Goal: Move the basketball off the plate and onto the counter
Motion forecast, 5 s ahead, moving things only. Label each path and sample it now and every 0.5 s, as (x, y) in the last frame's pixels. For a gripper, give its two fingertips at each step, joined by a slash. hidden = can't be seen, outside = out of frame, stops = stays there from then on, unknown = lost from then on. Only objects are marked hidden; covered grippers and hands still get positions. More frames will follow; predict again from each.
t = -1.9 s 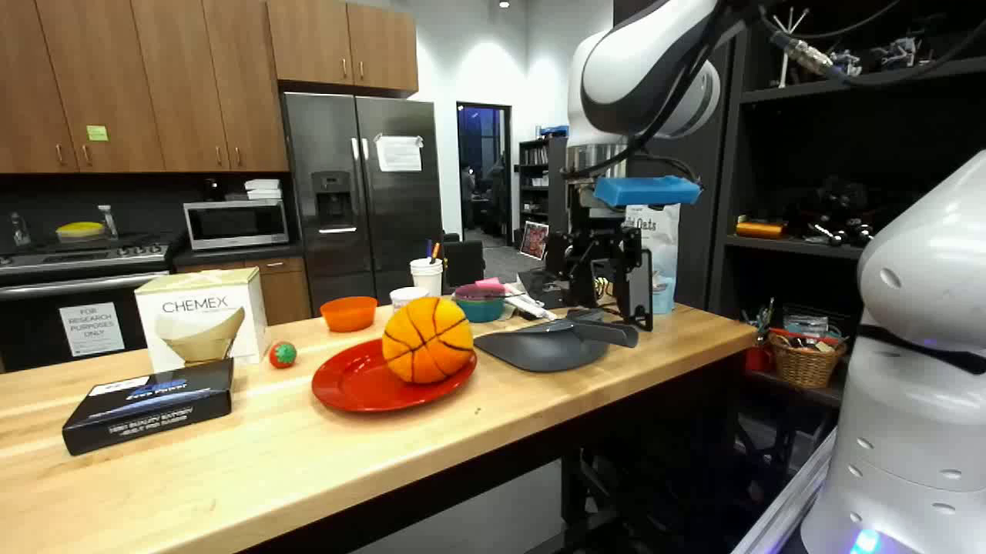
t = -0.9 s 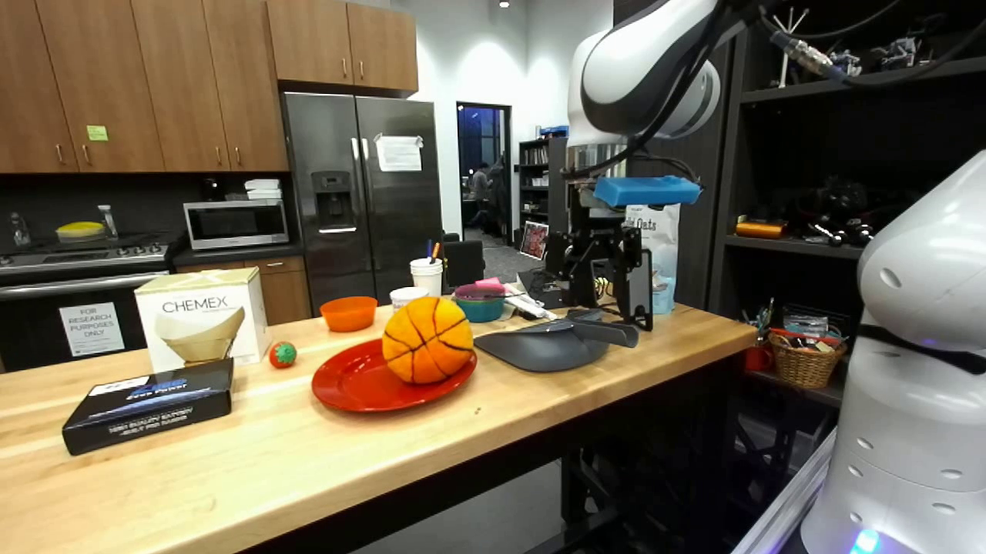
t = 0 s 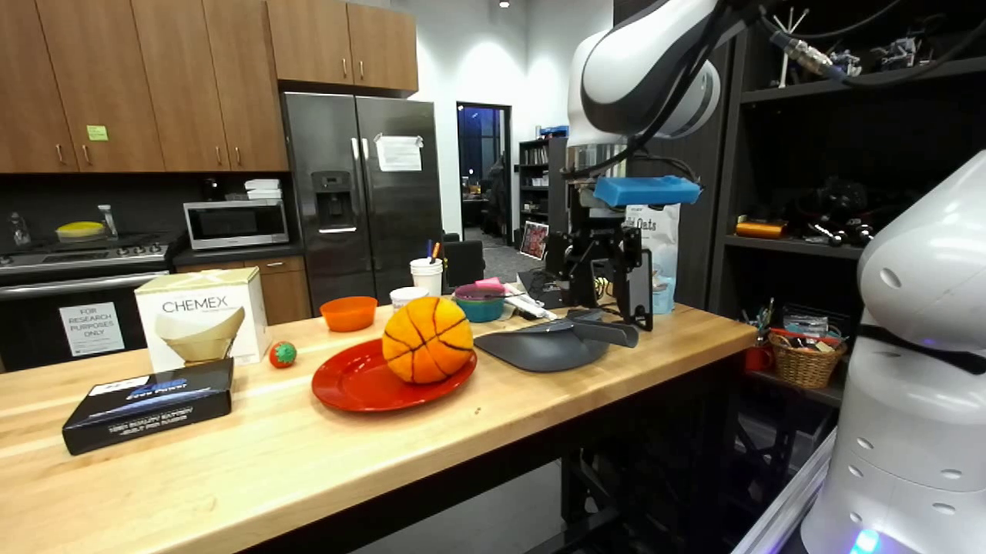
gripper: (615, 300)/(569, 308) (615, 300)/(569, 308) (615, 300)/(569, 308) (615, 300)/(569, 308) (615, 300)/(569, 308) (615, 300)/(569, 308) (604, 282)/(558, 290) (577, 255)/(534, 263) (551, 260)/(513, 269) (519, 268)/(485, 279) (494, 272)/(464, 283)

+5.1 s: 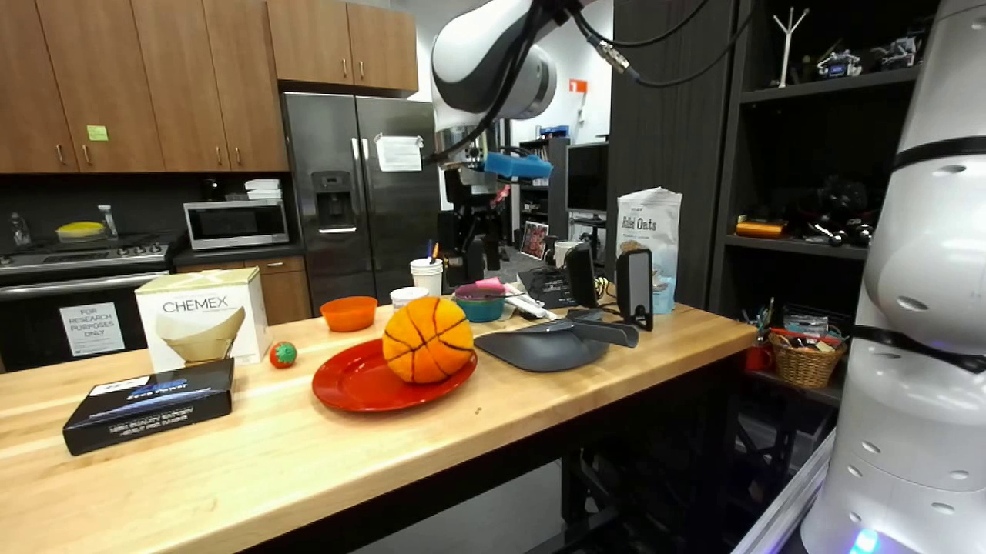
gripper: (492, 272)/(463, 283) (485, 275)/(460, 285) (472, 266)/(448, 275) (463, 280)/(441, 288) (454, 299)/(435, 307) (449, 312)/(431, 321) (457, 324)/(439, 334) (460, 326)/(443, 338) (458, 329)/(446, 340) stops

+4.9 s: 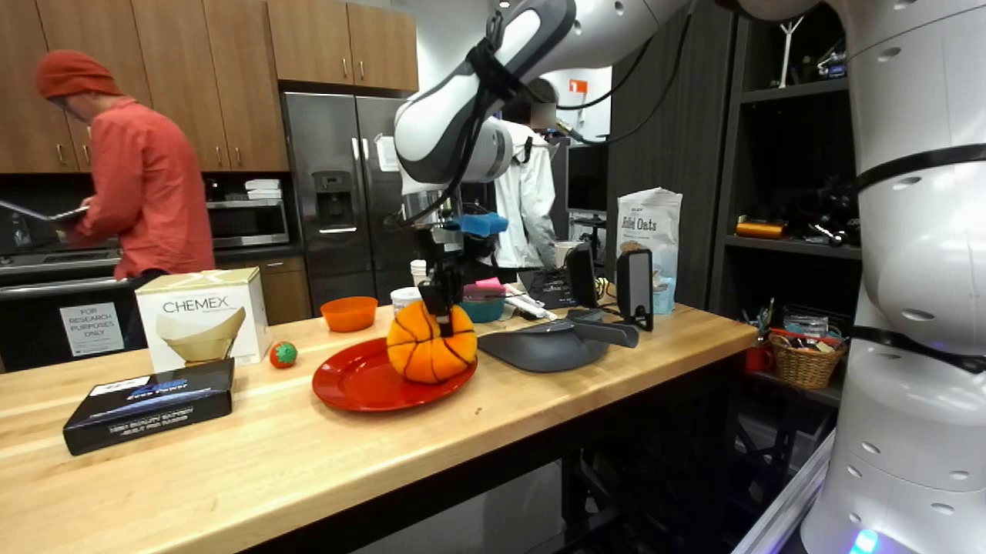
orange plush basketball: (431, 342) (428, 334) (423, 309) (423, 283) (434, 263) (446, 243) (461, 234) (474, 227) (481, 222) (485, 217) (489, 212)
gripper: (453, 333)/(448, 338) (449, 325)/(445, 329) (444, 301)/(441, 305) (443, 278)/(439, 282) (449, 259)/(445, 263) (465, 240)/(460, 244) (483, 227)/(478, 231) (492, 224)/(487, 228) (498, 217)/(493, 220) (504, 214)/(499, 217) (507, 206)/(501, 210)

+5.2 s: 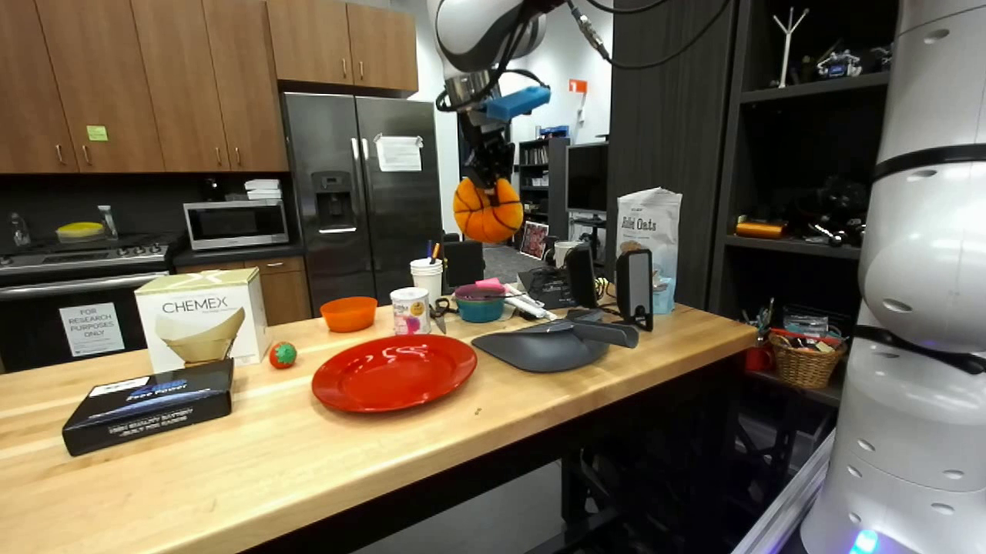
orange plush basketball: (488, 209) (481, 205) (479, 205) (486, 282) (465, 307) (454, 310) stops
gripper: (503, 202)/(497, 206) (496, 196)/(490, 201) (498, 194)/(487, 201) (503, 185)/(479, 202) (516, 198)/(489, 218) (533, 249)/(507, 270) (556, 295)/(530, 319) (557, 288)/(532, 312) (543, 265)/(516, 287) (534, 250)/(506, 270) (532, 248)/(503, 268)

